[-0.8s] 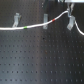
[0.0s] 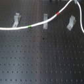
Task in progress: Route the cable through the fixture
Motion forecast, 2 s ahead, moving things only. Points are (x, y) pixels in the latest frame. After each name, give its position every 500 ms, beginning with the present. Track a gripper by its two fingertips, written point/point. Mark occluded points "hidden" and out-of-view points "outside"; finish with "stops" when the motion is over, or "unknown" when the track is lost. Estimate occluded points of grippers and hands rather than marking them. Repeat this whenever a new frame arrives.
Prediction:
white cable with colored marks: (51, 19) (49, 21) (49, 22) (48, 22) (46, 23)
robot gripper: (76, 4)/(77, 2) (71, 6)/(71, 5) (69, 7)/(70, 6) (68, 9)/(69, 8) (67, 14)/(68, 13)

